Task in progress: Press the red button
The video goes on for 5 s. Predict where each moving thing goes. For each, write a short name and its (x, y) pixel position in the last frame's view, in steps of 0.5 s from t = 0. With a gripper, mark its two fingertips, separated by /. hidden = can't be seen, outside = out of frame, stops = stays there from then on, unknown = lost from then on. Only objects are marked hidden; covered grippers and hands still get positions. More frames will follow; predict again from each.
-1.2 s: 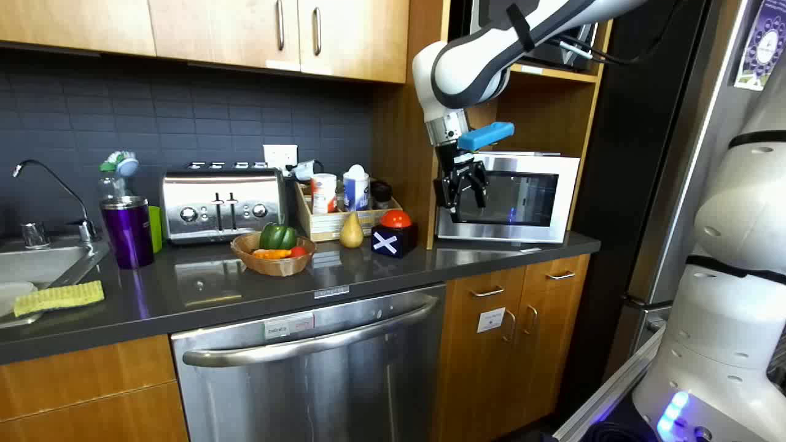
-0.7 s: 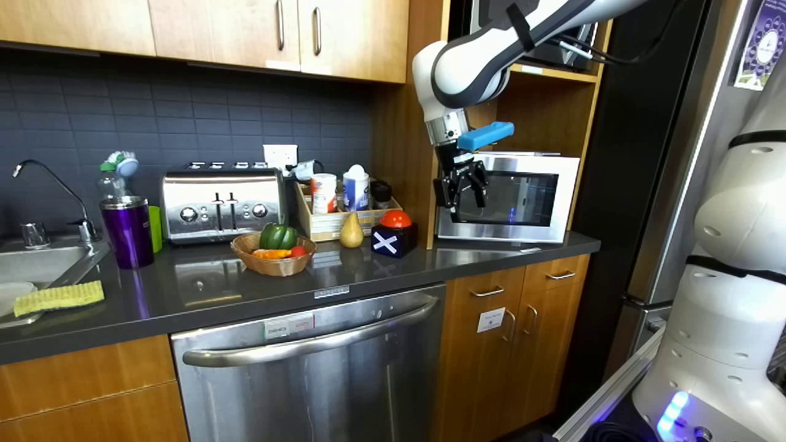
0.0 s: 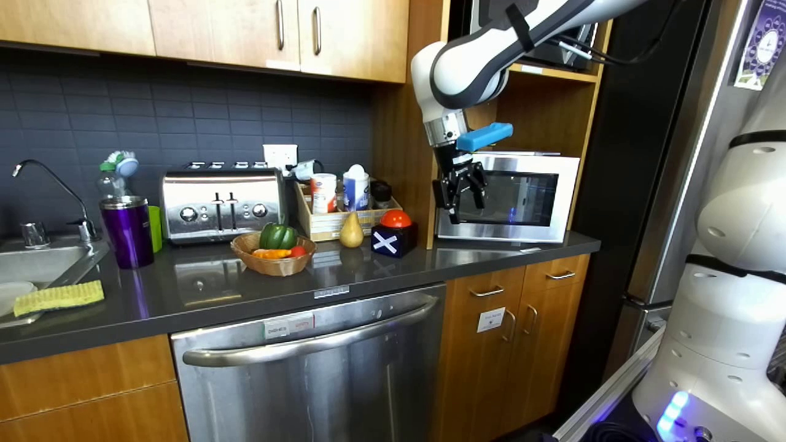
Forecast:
gripper: (480, 209)/(457, 224) (470, 210)/(448, 225) (453, 212)/(434, 227) (435, 209)/(417, 223) (417, 206)/(400, 221) (406, 203)/(391, 218) (403, 201)/(389, 215) (399, 207)/(394, 213) stops

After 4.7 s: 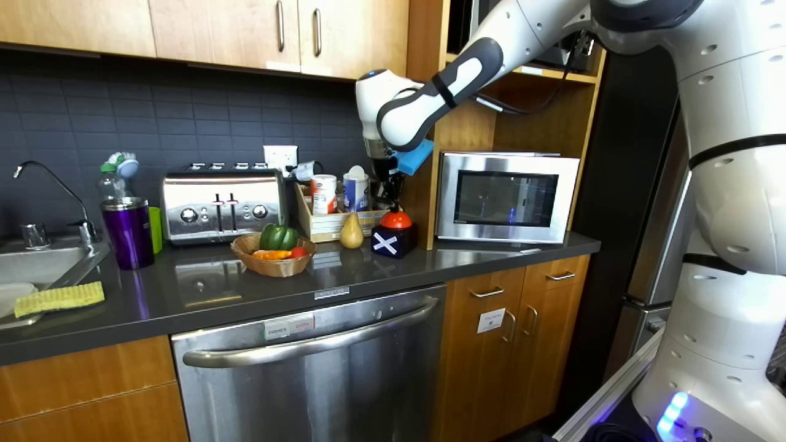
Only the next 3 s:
gripper: (395, 210)/(395, 210) (396, 210)/(395, 210) (385, 201)/(385, 201) (392, 198)/(392, 199) (423, 207)/(423, 208) (451, 216)/(450, 216) (467, 216)/(467, 216)

